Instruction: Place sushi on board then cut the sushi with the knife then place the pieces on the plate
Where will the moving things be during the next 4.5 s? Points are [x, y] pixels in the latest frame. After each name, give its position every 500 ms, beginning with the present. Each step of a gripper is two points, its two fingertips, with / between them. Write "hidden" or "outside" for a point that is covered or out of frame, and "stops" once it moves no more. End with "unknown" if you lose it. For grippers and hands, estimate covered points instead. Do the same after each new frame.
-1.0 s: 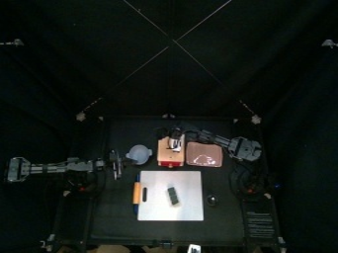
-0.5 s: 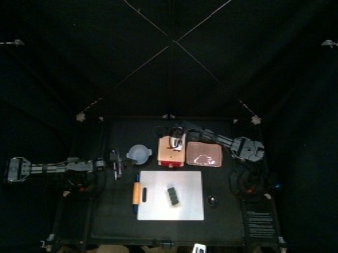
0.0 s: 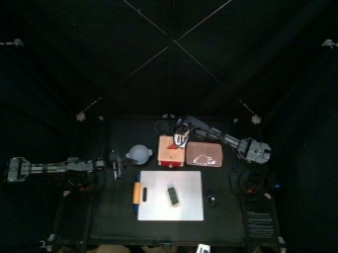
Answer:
red knife: [174, 145] [175, 140] [178, 147] [177, 162] [179, 167] [177, 173] [175, 177] stops
robot's left gripper: [134, 161]/[134, 161] [134, 161]/[134, 161] [134, 161]/[134, 161] [134, 161]/[134, 161] [135, 161]/[135, 162] [139, 166]/[138, 172] [146, 168]/[145, 178] [153, 170]/[152, 183] [157, 172]/[156, 184] [158, 174]/[157, 185]
robot's right gripper: [180, 142]/[180, 141] [181, 137]/[181, 136] [184, 146]/[185, 145] [188, 160]/[188, 159] [191, 169]/[191, 168] [190, 176]/[190, 175] [187, 179]/[187, 178] stops

